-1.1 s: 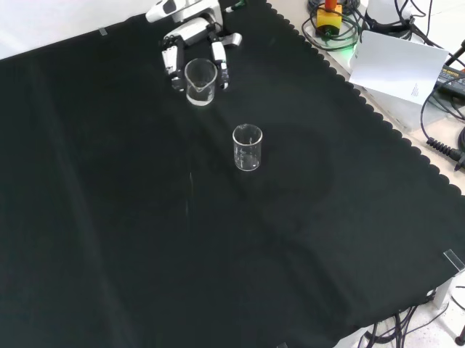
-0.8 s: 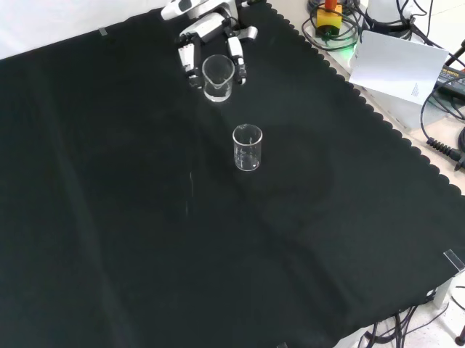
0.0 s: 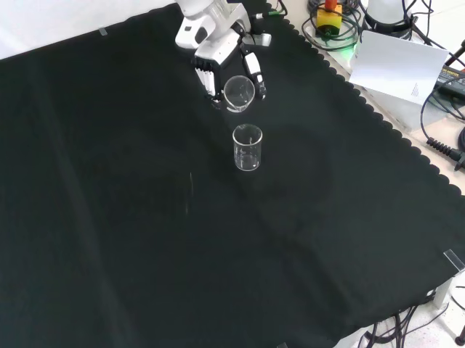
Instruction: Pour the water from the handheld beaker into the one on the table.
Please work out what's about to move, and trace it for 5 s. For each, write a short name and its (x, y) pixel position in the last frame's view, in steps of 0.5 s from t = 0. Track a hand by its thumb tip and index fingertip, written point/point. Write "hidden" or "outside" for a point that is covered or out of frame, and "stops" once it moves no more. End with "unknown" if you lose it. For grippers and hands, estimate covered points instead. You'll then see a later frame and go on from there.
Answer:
clear glass beaker: (238, 94) (241, 102) (242, 105) (243, 104) (245, 104) (247, 106) (249, 107) stops
five-fingered robot hand: (262, 96)/(218, 104) (263, 102)/(221, 112) (264, 103)/(225, 115) (266, 100)/(226, 115) (268, 101)/(229, 118) (271, 102)/(231, 120) (272, 102)/(232, 121) stops

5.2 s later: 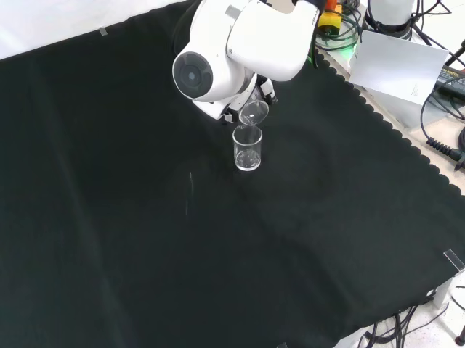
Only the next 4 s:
clear glass beaker: (252, 105) (254, 109) (254, 108) (256, 109) (258, 110) (257, 109) (255, 109) (250, 107) (242, 102)
five-fingered robot hand: (275, 102)/(235, 121) (277, 105)/(237, 125) (277, 104)/(237, 125) (278, 106)/(239, 126) (279, 106)/(240, 126) (279, 106)/(239, 125) (277, 105)/(237, 124) (271, 102)/(231, 118) (263, 99)/(221, 112)

